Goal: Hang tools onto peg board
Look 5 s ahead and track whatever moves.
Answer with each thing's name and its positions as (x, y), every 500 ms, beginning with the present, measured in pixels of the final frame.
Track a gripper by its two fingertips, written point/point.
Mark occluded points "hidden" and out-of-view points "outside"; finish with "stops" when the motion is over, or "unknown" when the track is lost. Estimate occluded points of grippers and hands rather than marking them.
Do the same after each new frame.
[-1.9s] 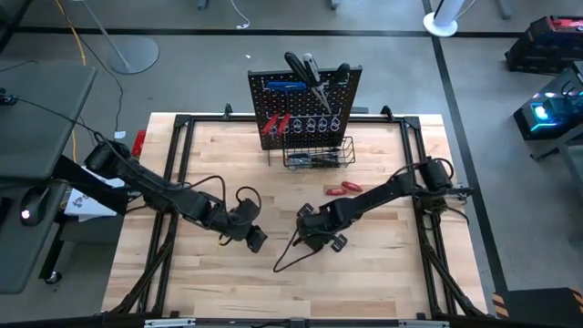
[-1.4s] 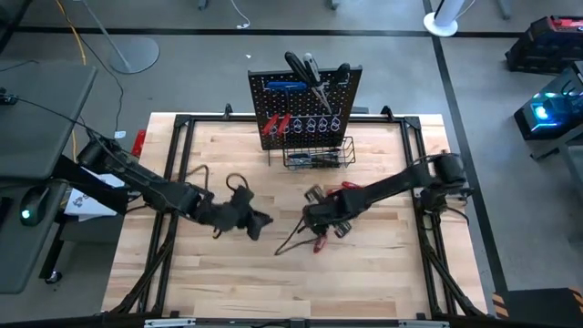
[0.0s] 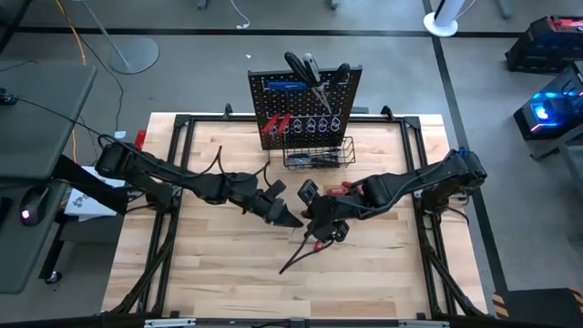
large red T-handle hex key: (304, 220) (305, 221) (305, 223) (303, 220) (302, 210) (282, 158) (306, 164) (312, 166) (313, 161) (315, 155) (317, 149)
robot's left gripper: (300, 226)/(303, 225) (299, 234)/(299, 234) (299, 234)/(299, 234) (299, 234)/(299, 234) (296, 231)/(296, 231) (285, 169)/(285, 169) (313, 185)/(313, 185) (317, 178)/(317, 178) (317, 179)/(317, 179) (315, 178)/(315, 178) (273, 162)/(276, 168)
robot's right gripper: (304, 216)/(304, 216) (303, 220)/(303, 220) (301, 220)/(301, 220) (300, 220)/(300, 220) (309, 211)/(305, 202) (331, 191)/(333, 181) (315, 178)/(316, 170) (309, 177)/(311, 170) (307, 169)/(309, 165) (308, 164)/(308, 164) (312, 153)/(312, 153)

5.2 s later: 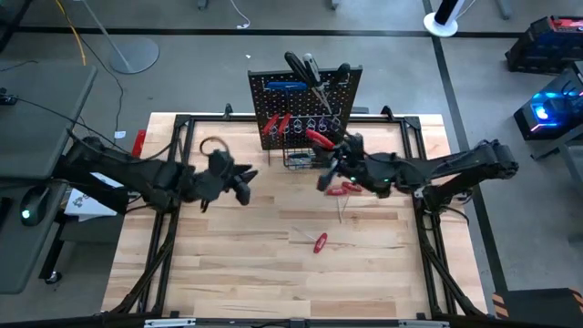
large red T-handle hex key: (318, 147) (281, 130) (294, 115) (303, 122) (303, 121) (295, 120) (295, 118) (297, 118) (297, 119) (296, 120) (295, 126)
robot's left gripper: (253, 166)/(258, 170) (254, 182)/(258, 187) (250, 197)/(253, 202) (250, 196)/(253, 202) (250, 194)/(253, 199) (250, 195)/(253, 200) (250, 195)/(253, 200) (250, 195)/(253, 200) stops
robot's right gripper: (312, 146)/(312, 146) (283, 127)/(283, 127) (290, 112)/(290, 112) (299, 122)/(299, 122) (303, 114)/(303, 114) (294, 112)/(294, 112) (297, 109)/(297, 109) (299, 114)/(299, 114) (299, 112)/(299, 112) (295, 116)/(295, 116) (290, 119)/(300, 116)

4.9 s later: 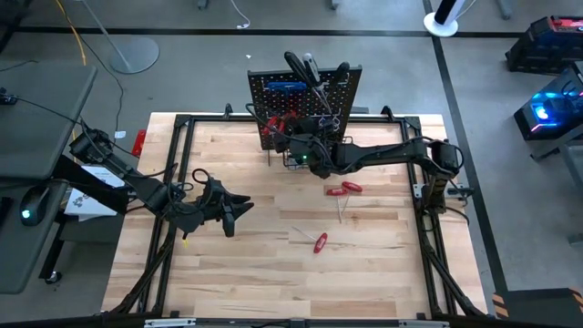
red T-handle hex key: (337, 199) (337, 199) (337, 199) (337, 199) (337, 199) (337, 199) hidden hidden hidden (345, 138) (337, 129)
robot's left gripper: (251, 199)/(253, 204) (251, 201)/(253, 206) (251, 201)/(253, 206) (252, 194)/(255, 198) (262, 194)/(266, 196) (266, 192)/(270, 193) (268, 197)/(271, 199) (268, 199)/(271, 202) (269, 193)/(272, 195) stops
robot's right gripper: (290, 118)/(298, 116) (288, 129)/(298, 125) (291, 142)/(301, 136) (338, 217)/(345, 210) (338, 205)/(346, 201) (333, 200)/(342, 197) (336, 203)/(339, 201) (337, 203)/(337, 203) (330, 155)/(330, 155) (344, 137)/(344, 137) (336, 130)/(336, 130)

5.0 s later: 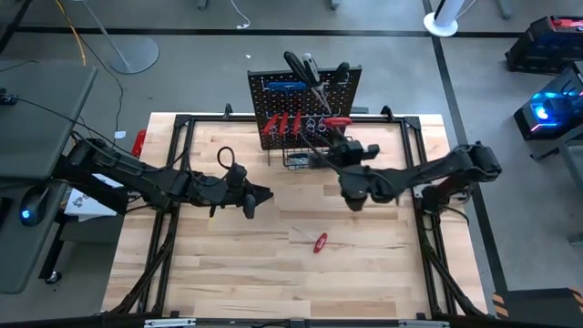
red T-handle hex key: (337, 129) (320, 116) (317, 113) (315, 111) (312, 109) (312, 112) (312, 114) (312, 115) (312, 116) (308, 119) (307, 116)
robot's left gripper: (270, 191)/(273, 194) (270, 197)/(272, 201) (269, 198)/(271, 203) stops
robot's right gripper: (336, 130)/(336, 130) (317, 114)/(317, 114) (312, 114)/(312, 114) (313, 108)/(313, 108) (313, 106)/(313, 106) (312, 110)/(312, 110) (311, 111)/(313, 111) (311, 111)/(319, 110) (311, 108)/(318, 107) (307, 113)/(314, 110) (304, 107)/(311, 105)

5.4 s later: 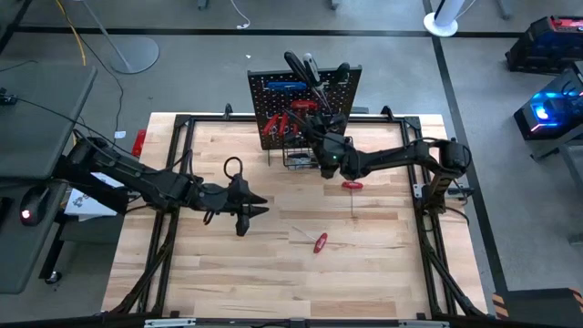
red T-handle hex key: (305, 114) (307, 111) (308, 115) (309, 127) (310, 129) (310, 129) (310, 129) (310, 129) hidden hidden hidden
robot's right gripper: (302, 109)/(309, 106) (304, 107)/(311, 104) (309, 105)/(309, 105) (309, 109)/(309, 109) (307, 114)/(308, 114) (335, 119)/(347, 117) (311, 143)/(316, 140) (304, 152)/(313, 141) (306, 139)/(318, 125) (311, 132)/(322, 120) (311, 131)/(318, 122)

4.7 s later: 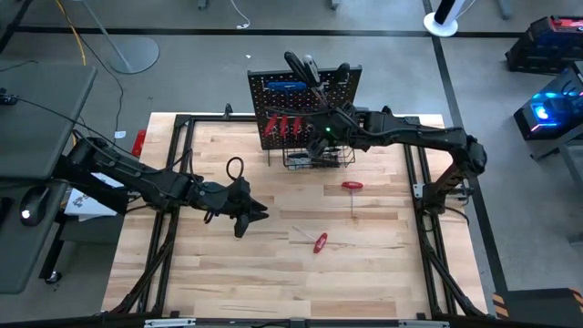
robot's right gripper: (311, 131)/(322, 118) (310, 131)/(317, 123) (313, 127)/(315, 125) (313, 127)/(315, 125) (310, 116)/(312, 114) (314, 119)/(316, 117) (313, 115)/(315, 114) (312, 123)/(314, 121) (309, 126)/(318, 118) (325, 170)/(333, 160) (344, 205)/(356, 201)

